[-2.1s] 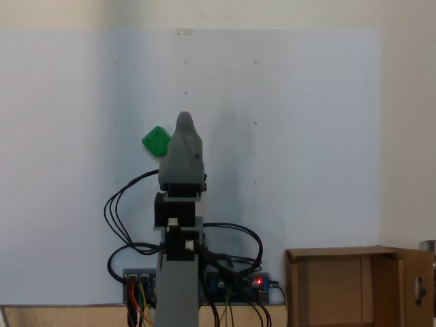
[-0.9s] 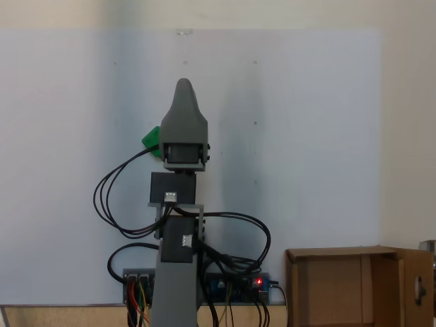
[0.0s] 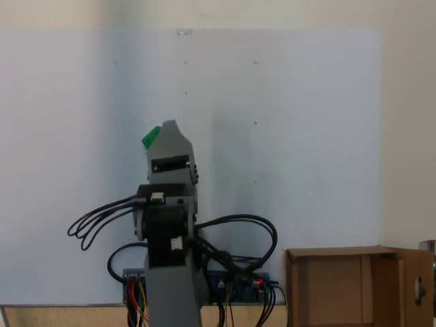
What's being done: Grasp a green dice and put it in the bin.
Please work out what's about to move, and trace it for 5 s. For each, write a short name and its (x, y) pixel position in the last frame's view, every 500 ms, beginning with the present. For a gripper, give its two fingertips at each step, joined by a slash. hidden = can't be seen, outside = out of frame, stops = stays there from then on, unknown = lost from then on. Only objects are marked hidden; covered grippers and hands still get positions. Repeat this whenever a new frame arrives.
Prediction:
grey robot gripper: (169, 122)/(171, 127) (160, 126)/(164, 137) (150, 130)/(157, 147) (155, 127)/(163, 151) (162, 124)/(171, 152) (156, 124)/(165, 153) (153, 123)/(163, 151) (152, 122)/(163, 150) (151, 121)/(162, 148) stops

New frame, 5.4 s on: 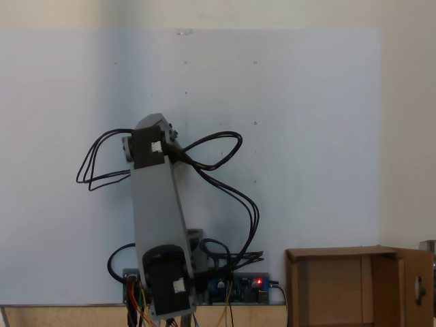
green dice: hidden hidden hidden (172, 119) hidden hidden (347, 294) (353, 291) (353, 298) (351, 308) (350, 314)
grey robot gripper: (156, 119)/(166, 146) (155, 123)/(164, 149) (156, 133)/(164, 150) (168, 109)/(174, 129) (237, 116)/(236, 137) (348, 232)/(333, 243) (357, 290)/(334, 296) (368, 284)/(340, 291) (392, 259)/(370, 269) (420, 229)/(405, 242) (395, 191)/(387, 206)

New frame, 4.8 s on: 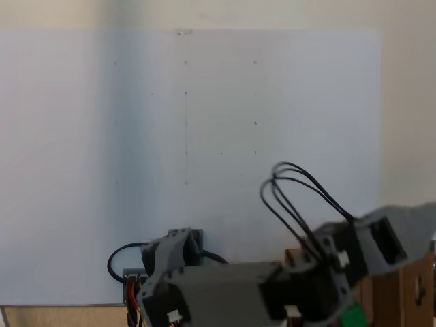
grey robot gripper: (435, 211)/(426, 225) (334, 162)/(329, 176) (232, 114)/(232, 127) (173, 86)/(176, 99) (179, 88)/(185, 102) (184, 90)/(193, 106) (183, 96)/(194, 102) (182, 104)/(193, 102) (181, 116)/(192, 109) (179, 126)/(191, 110) (178, 127)/(190, 114)

